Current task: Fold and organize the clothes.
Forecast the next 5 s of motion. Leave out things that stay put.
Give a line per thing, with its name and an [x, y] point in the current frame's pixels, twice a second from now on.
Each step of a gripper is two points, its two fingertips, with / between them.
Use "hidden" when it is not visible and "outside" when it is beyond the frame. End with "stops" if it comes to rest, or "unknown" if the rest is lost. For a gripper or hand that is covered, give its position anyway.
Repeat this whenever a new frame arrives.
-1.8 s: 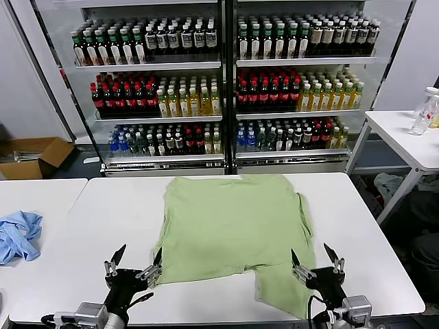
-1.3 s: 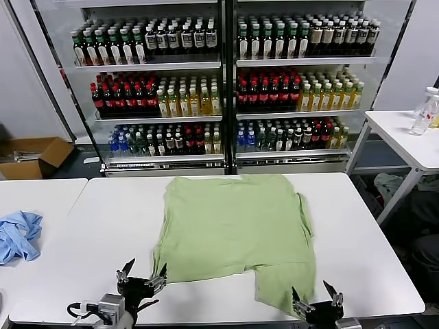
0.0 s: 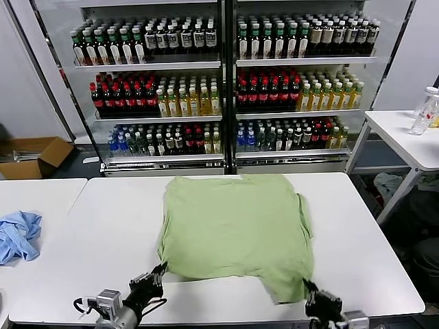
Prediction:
light green polo shirt: [238, 232] [236, 216] [236, 211] [235, 209] [235, 209] [236, 215] [237, 228] [235, 243] stops
robot's left gripper: [164, 261]/[166, 261] [170, 235]/[171, 236] [173, 218]/[174, 218] [165, 221]/[177, 223] [158, 230]/[174, 231] [165, 235]/[168, 236] [156, 254]/[157, 254] [129, 255]/[142, 256] [131, 222]/[156, 224] [148, 210]/[169, 212] [163, 212]/[170, 213]
robot's right gripper: [310, 276]/[308, 276] [313, 230]/[311, 231] [305, 202]/[303, 202] [314, 205]/[297, 209] [323, 225]/[302, 229] [312, 236]/[305, 237] [315, 256]/[312, 256] [330, 244]/[311, 249] [316, 203]/[291, 206] [294, 184]/[272, 187] [276, 190]/[263, 191]

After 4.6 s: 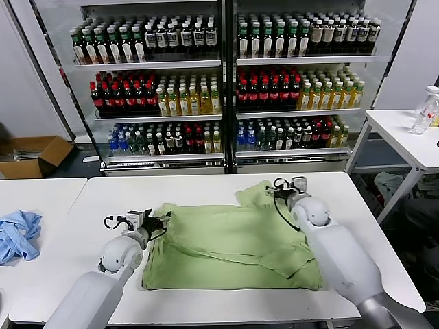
light green polo shirt: [235, 243] [236, 243] [237, 242] [239, 241] [240, 250] [241, 258] [241, 258] [227, 256] [192, 253] [156, 249] [170, 250]
robot's left gripper: [152, 210]/[170, 212] [164, 213]/[169, 213] [164, 206]/[165, 206] [163, 209]/[164, 210] [165, 233]/[167, 234] [151, 245]/[167, 249] [147, 248]/[168, 252] [163, 256]/[169, 256] [133, 254]/[134, 253] [78, 225]/[79, 224] [138, 221]/[139, 220]
robot's right gripper: [289, 184]/[268, 187] [273, 191]/[264, 192] [271, 181]/[270, 181] [290, 182]/[289, 182] [314, 225]/[312, 225] [332, 242]/[313, 243] [343, 245]/[313, 246] [347, 242]/[316, 243] [348, 237]/[317, 238] [343, 231]/[312, 232] [339, 230]/[309, 232]

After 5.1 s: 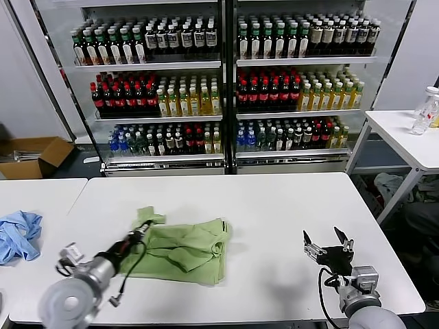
light green polo shirt: [175, 250] [184, 251] [184, 252] [184, 252] [186, 252] [178, 250] [136, 242] [109, 236] [164, 224] [187, 228] [189, 230]
robot's left gripper: [150, 222]/[151, 221] [187, 228]/[193, 226] [163, 229]/[184, 227] [134, 242]/[158, 238] [148, 243]/[159, 240] [151, 237]/[152, 237] [96, 223]/[97, 222] [100, 209]/[101, 208] [192, 210]/[193, 210] [221, 203]/[233, 200] [156, 209]/[180, 203]
robot's right gripper: [338, 230]/[308, 232] [336, 228]/[306, 230] [337, 229]/[307, 230] [342, 229]/[312, 230] [346, 228]/[315, 228] [350, 228]/[319, 228] [351, 222]/[320, 222] [344, 219]/[313, 219] [340, 215]/[309, 216] [331, 214]/[301, 216] [280, 218]/[256, 220]

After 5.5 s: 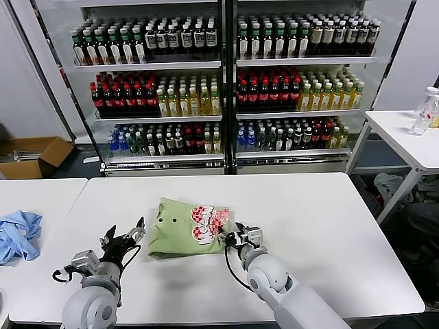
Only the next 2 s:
light green polo shirt: [189, 230] [210, 227] [232, 224] [239, 224] [240, 224]
robot's left gripper: [117, 225]/[143, 217] [114, 232]/[140, 223] [118, 231]/[144, 223] [122, 229]/[149, 222] [125, 225]/[154, 222]
robot's right gripper: [242, 226]/[222, 230] [234, 229]/[228, 231] [270, 222]/[268, 222] [300, 208]/[287, 211] [323, 204]/[294, 209]

